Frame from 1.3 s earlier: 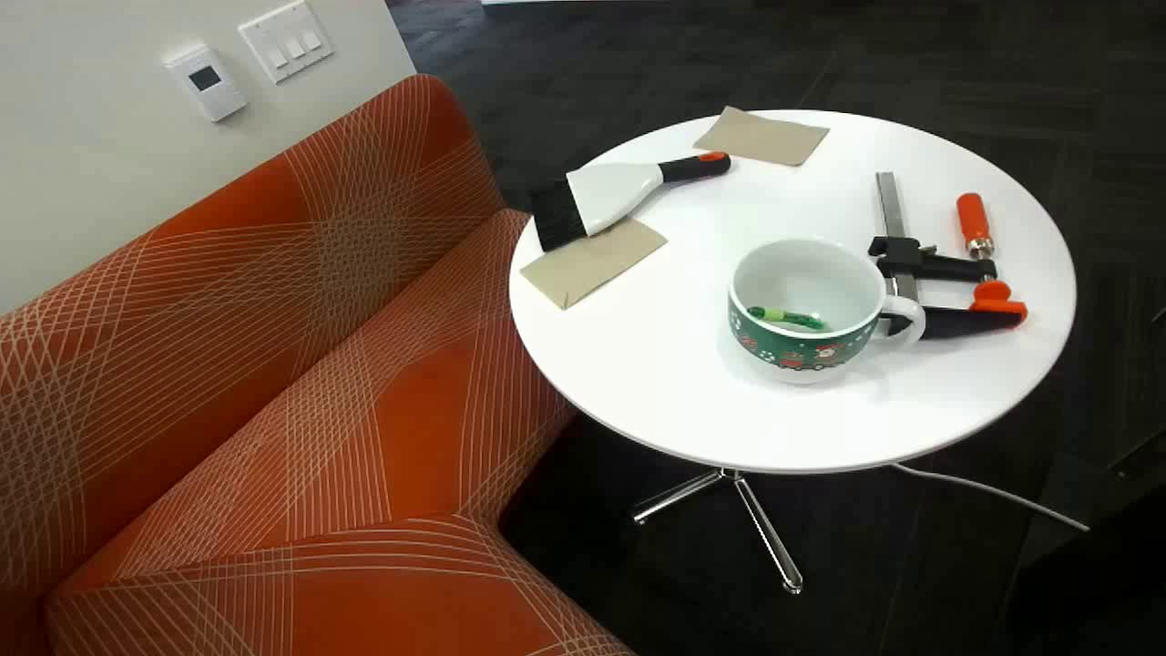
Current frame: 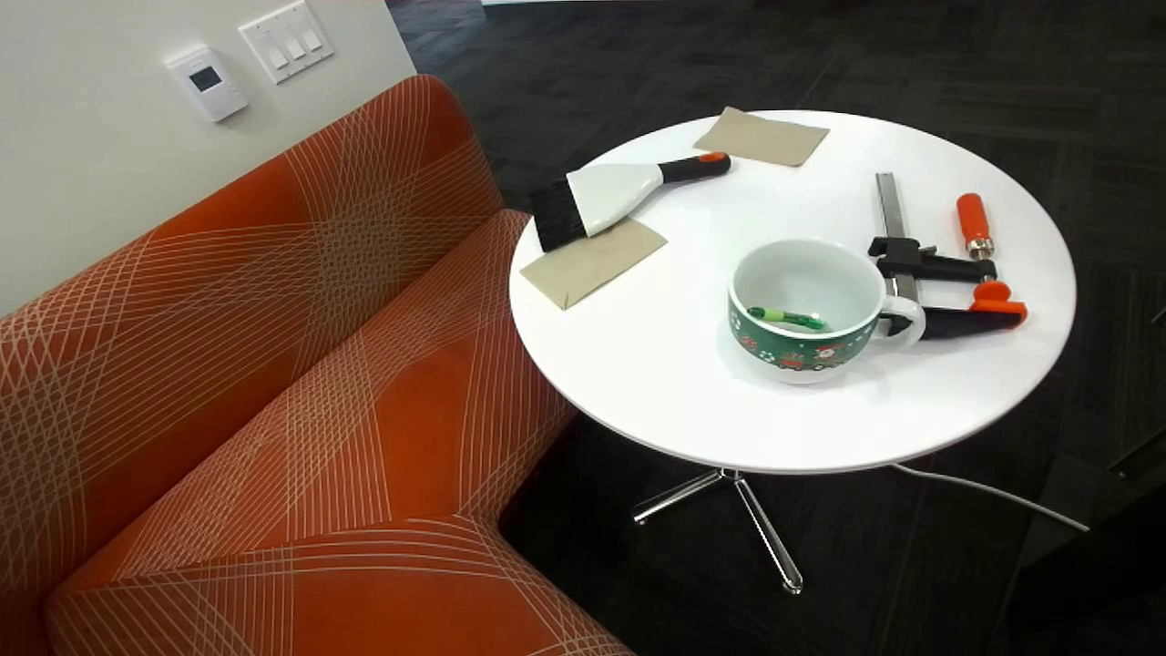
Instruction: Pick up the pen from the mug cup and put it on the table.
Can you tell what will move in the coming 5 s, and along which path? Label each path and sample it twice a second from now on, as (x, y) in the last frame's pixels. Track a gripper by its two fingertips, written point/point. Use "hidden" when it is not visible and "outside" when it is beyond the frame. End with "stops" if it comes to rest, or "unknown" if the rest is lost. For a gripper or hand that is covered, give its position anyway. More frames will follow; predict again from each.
gripper: outside outside outside outside (782, 18)/(866, 23) (772, 129)/(862, 153) (768, 164)/(854, 195) (759, 173)/(851, 207) (766, 211)/(848, 242) (777, 254)/(844, 278) (771, 297)/(829, 316)

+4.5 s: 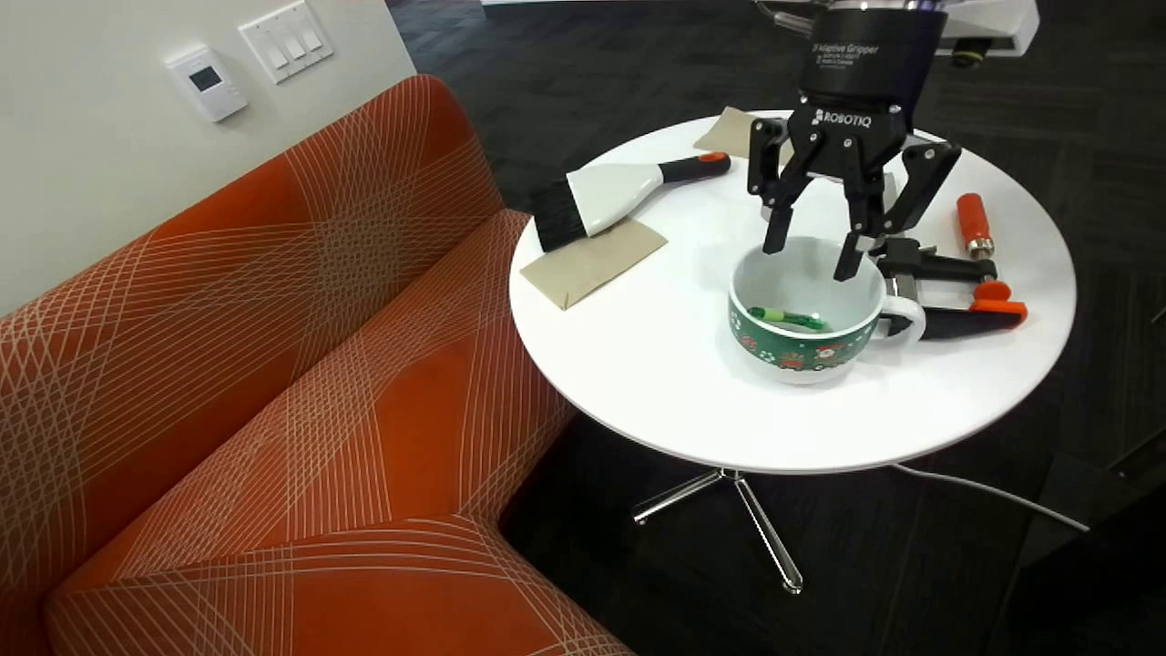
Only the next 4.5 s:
green pen: (794, 323) (794, 323) (789, 312) (783, 301) (763, 218) (746, 127) (745, 98) (718, 175) (705, 237) (708, 239)
gripper: (777, 251)/(844, 275) (773, 296)/(831, 315) (761, 304)/(790, 314) (773, 305)/(784, 309) (784, 245)/(796, 250) (734, 118)/(743, 125) (739, 94)/(745, 100) (714, 177)/(719, 183) (700, 196)/(716, 215) (690, 168)/(727, 212)

